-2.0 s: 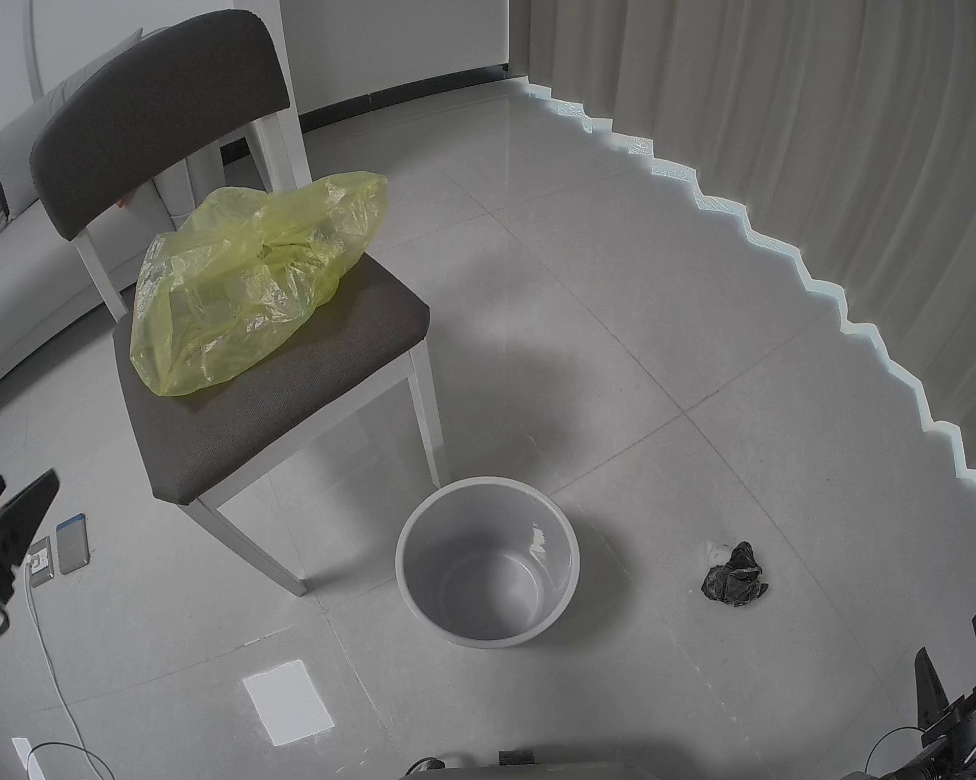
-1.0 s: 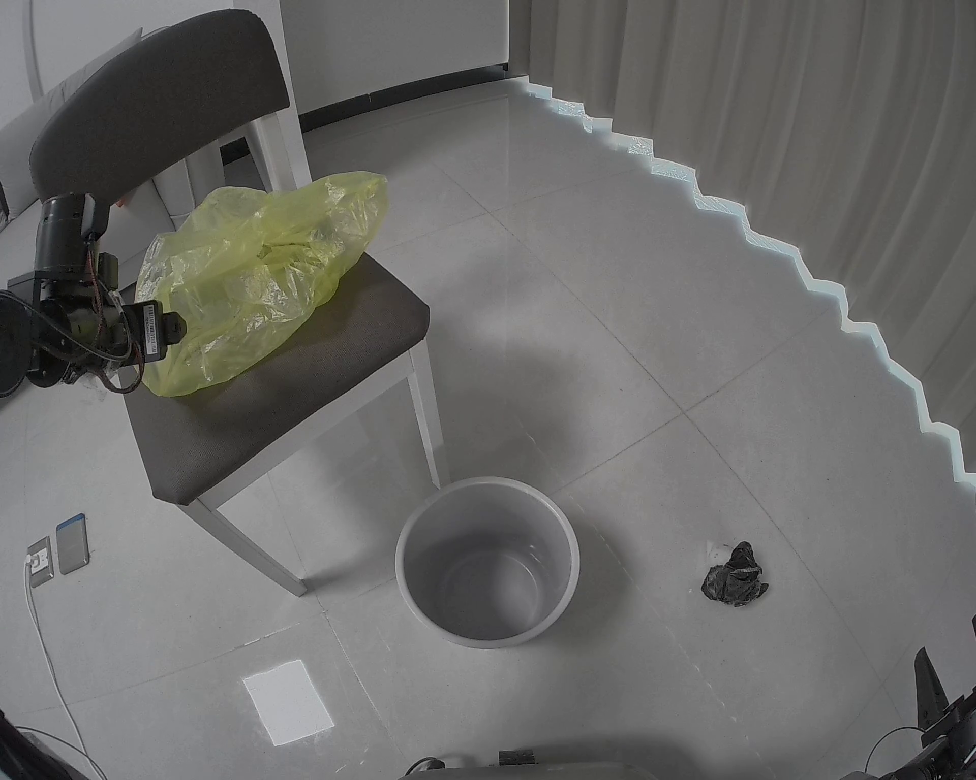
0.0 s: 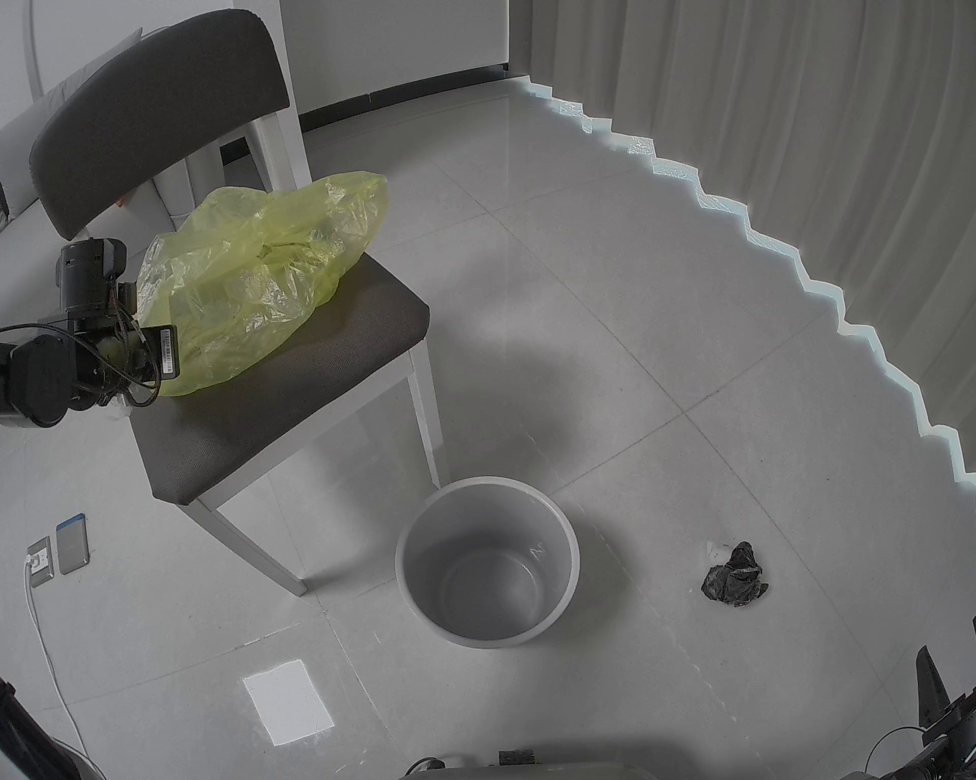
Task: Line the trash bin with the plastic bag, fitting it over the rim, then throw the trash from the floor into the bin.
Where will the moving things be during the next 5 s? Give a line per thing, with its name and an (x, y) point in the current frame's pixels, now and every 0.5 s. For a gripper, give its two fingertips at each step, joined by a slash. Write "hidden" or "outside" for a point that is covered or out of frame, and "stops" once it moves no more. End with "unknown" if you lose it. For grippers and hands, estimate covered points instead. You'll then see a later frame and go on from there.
yellow plastic bag: (250, 279) (249, 276) (274, 242) (308, 248) (421, 254) (493, 261) (538, 268) (571, 275) (559, 278) (558, 284) (587, 323)
robot's left gripper: (140, 355)/(174, 352) (151, 338)/(154, 338) (171, 210)/(175, 209) (221, 72)/(226, 71) (269, 33)/(275, 35) outside outside outside outside outside (439, 86)/(448, 85)
robot's right gripper: (926, 647)/outside (928, 645)/outside (929, 644)/outside outside outside (920, 413)/(945, 398) (866, 402)/(891, 385) (791, 390)/(834, 379) (755, 380)/(796, 374) (763, 367)/(765, 367) (783, 367)/(786, 367)

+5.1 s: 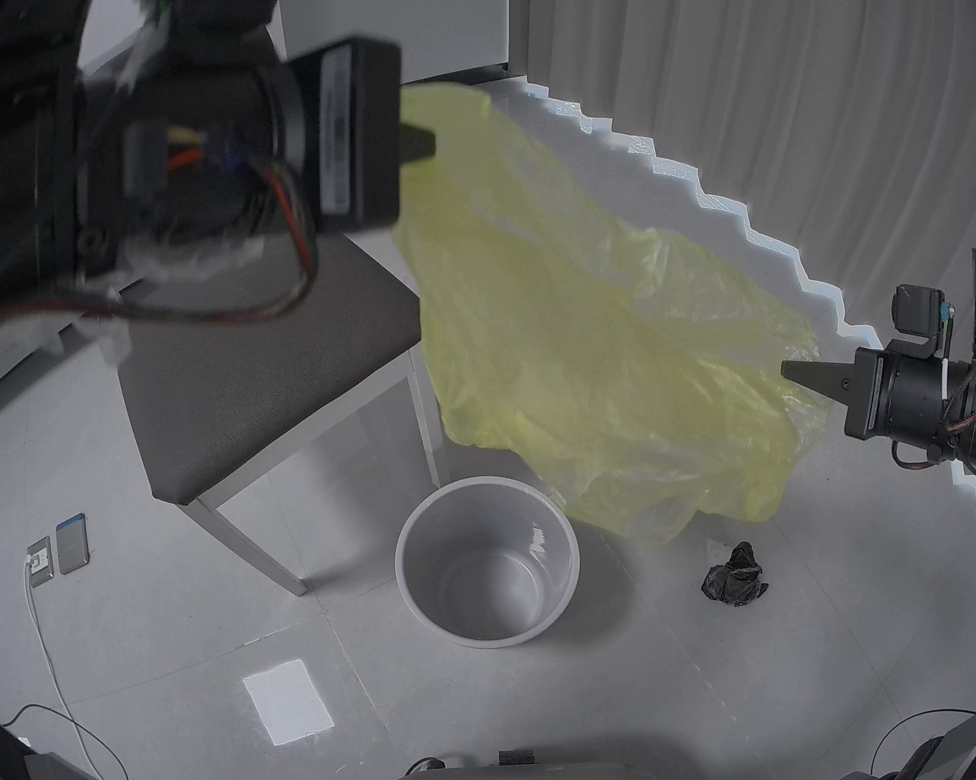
yellow plastic bag: (595, 332) (561, 498) (533, 502) (510, 511) (496, 529) (497, 523) (508, 500) (510, 509) (508, 519) (500, 527) (488, 535)
robot's left gripper: (429, 162)/(438, 162) (388, 454)/(395, 455) (390, 501)/(395, 501) (385, 500)/(389, 500) (385, 521)/(389, 520) (368, 518)/(372, 517) (374, 478)/(378, 477) (387, 494)/(391, 493) (397, 506)/(401, 505) (347, 530)/(414, 513) (261, 511)/(325, 495)
robot's right gripper: (785, 370)/(788, 370) (735, 415)/(738, 415) (649, 444)/(652, 444) (610, 440)/(613, 440) (585, 477)/(588, 476) (592, 499)/(595, 499) (603, 433)/(606, 433) (619, 445)/(622, 445) (595, 435)/(657, 439) (554, 467)/(626, 451) (568, 475)/(641, 454)

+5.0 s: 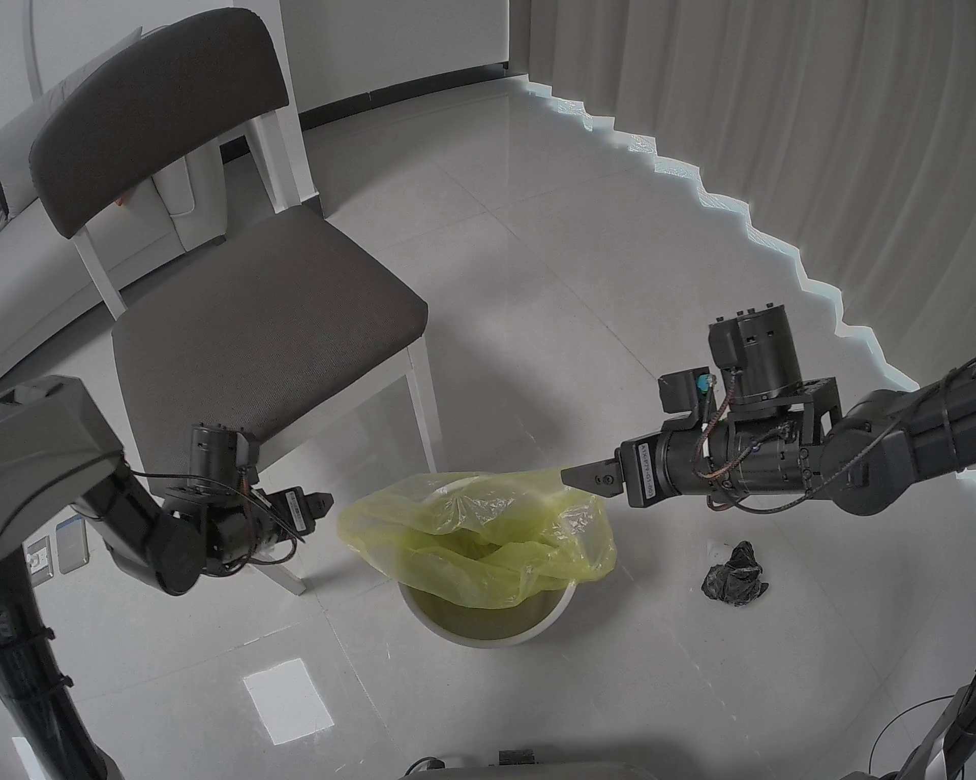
robot's left gripper: (265, 519)/(328, 503) (344, 467)/(424, 495) (407, 529)/(481, 569) (455, 579)/(519, 622) (471, 561)/(531, 600) (485, 585)/(499, 595) (482, 580)/(485, 582) (472, 585)/(530, 622) (484, 575)/(548, 614) (506, 583)/(536, 601) (518, 587)/(521, 589)
robot's right gripper: (565, 475)/(638, 454) (624, 469)/(695, 448) (664, 460)/(736, 441) (665, 459)/(736, 441) (671, 469)/(741, 452) (676, 466)/(745, 450) (682, 459)/(751, 443) (692, 466)/(760, 448) (693, 468)/(761, 451) (709, 467)/(775, 453) (714, 464)/(779, 451)

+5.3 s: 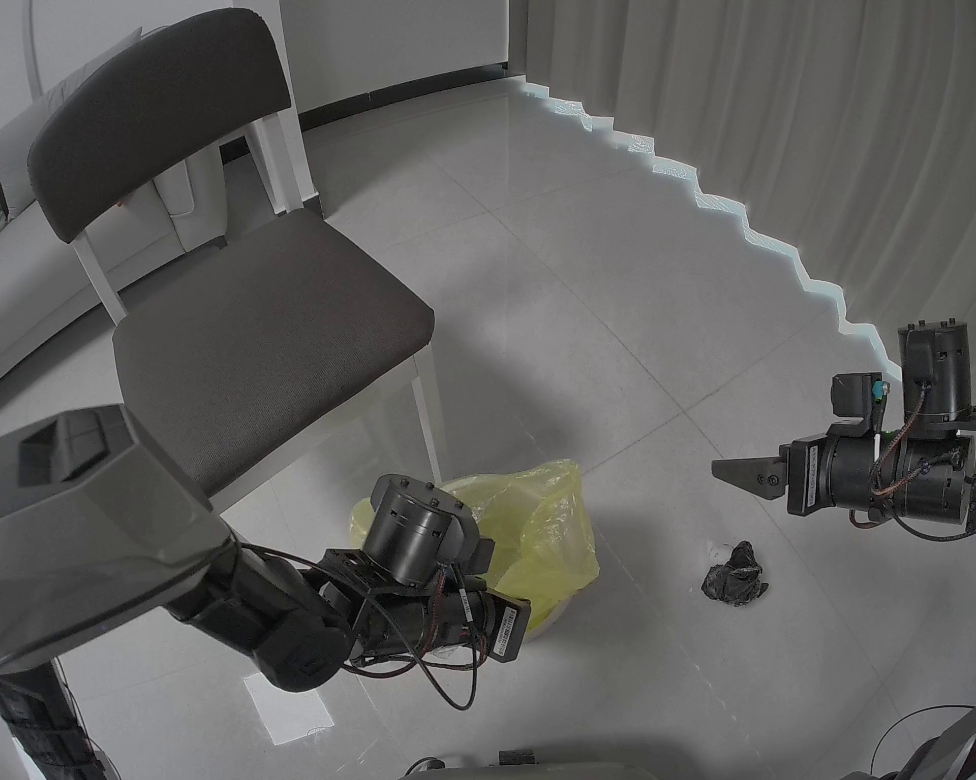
yellow plastic bag: (482, 553) (480, 568) (481, 576) (484, 574) stops
robot's left gripper: (521, 608)/(525, 610) (520, 639)/(524, 641) (538, 671)/(541, 673) (535, 651)/(541, 653) (492, 630)/(564, 664) (376, 546)/(453, 567) (323, 529)/(398, 545) (324, 534)/(398, 550) (325, 545)/(398, 561) (328, 545)/(400, 560) (329, 555)/(402, 573)
robot's right gripper: (717, 466)/(782, 453) (718, 485)/(782, 468) (708, 506)/(773, 485) (678, 507)/(745, 486) (670, 518)/(737, 497) (565, 508)/(642, 480) (545, 536)/(613, 498) (596, 548)/(657, 515) (599, 575)/(657, 542) (608, 552)/(670, 517) (551, 605)/(617, 558)

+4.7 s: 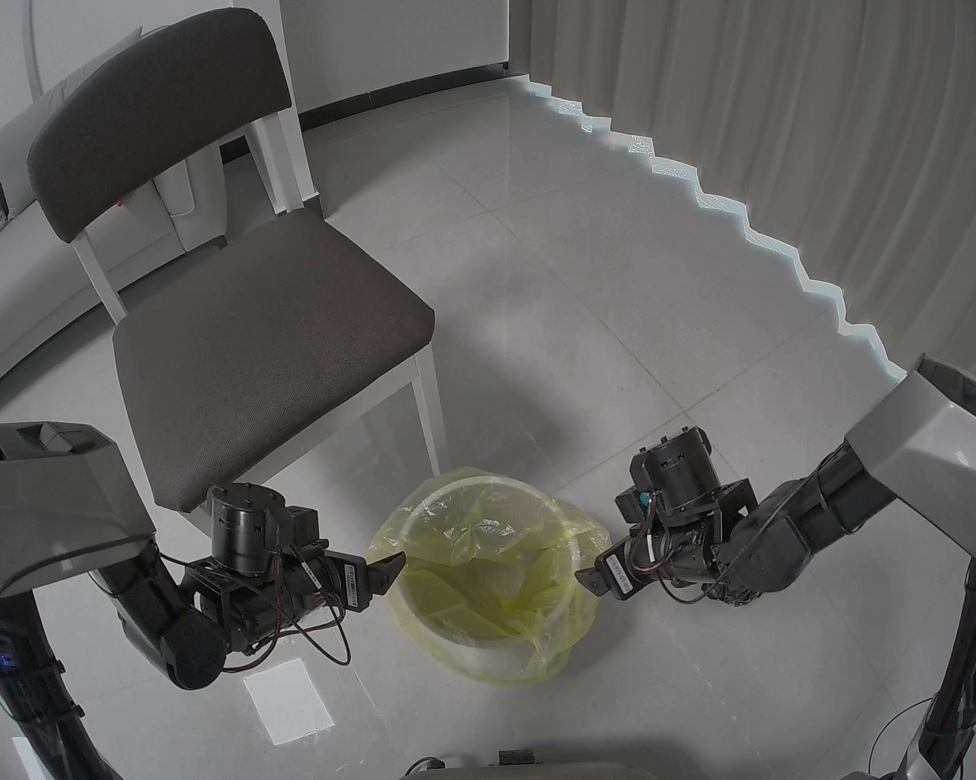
robot's left gripper: (330, 548)/(403, 564) (330, 556)/(403, 573) (331, 557)/(403, 573) (327, 557)/(399, 569) (327, 549)/(399, 561) (326, 549)/(398, 561) (326, 552)/(398, 565) (333, 555)/(402, 566) (338, 566)/(408, 579) stops
robot's right gripper: (583, 572)/(649, 530) (547, 623)/(611, 575) (566, 627)/(626, 582) (576, 628)/(636, 585) (624, 595)/(690, 550) (726, 561)/(785, 534) (716, 561)/(768, 534) (713, 544)/(762, 517) (728, 581)/(775, 549) (718, 587)/(766, 554) (741, 582)/(749, 576)

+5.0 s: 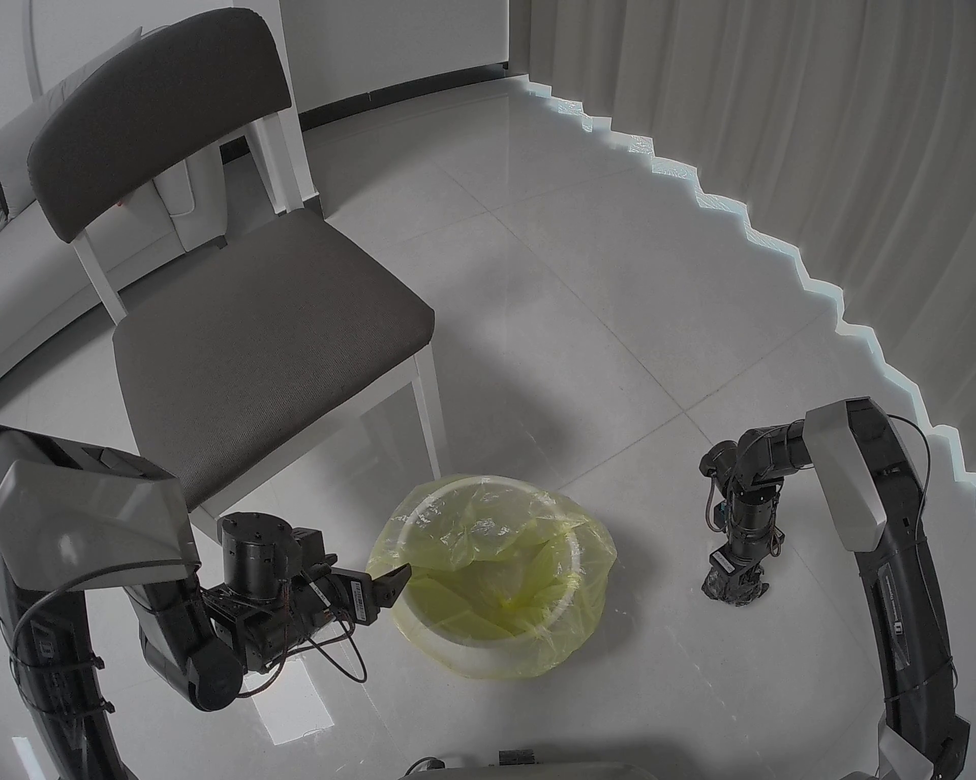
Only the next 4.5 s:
crumpled black trash: (735, 574) (730, 576) (724, 558) (701, 524) (616, 513) (560, 534) (537, 565) (511, 589) (500, 580) (489, 540)
robot's left gripper: (339, 563)/(409, 575) (336, 558)/(407, 571) (337, 555)/(408, 568) (316, 550)/(387, 562) (296, 557)/(366, 567) (283, 542)/(353, 550) (281, 546)/(351, 553) (281, 554)/(353, 565) stops
robot's right gripper: (741, 582)/(749, 576) (744, 574)/(746, 572) (764, 538)/(767, 537) (752, 485)/(755, 482) (660, 475)/(664, 471) (592, 508)/(595, 504) (580, 542)/(584, 537) (534, 579)/(537, 574) (525, 562)/(528, 558) (492, 466)/(495, 463)

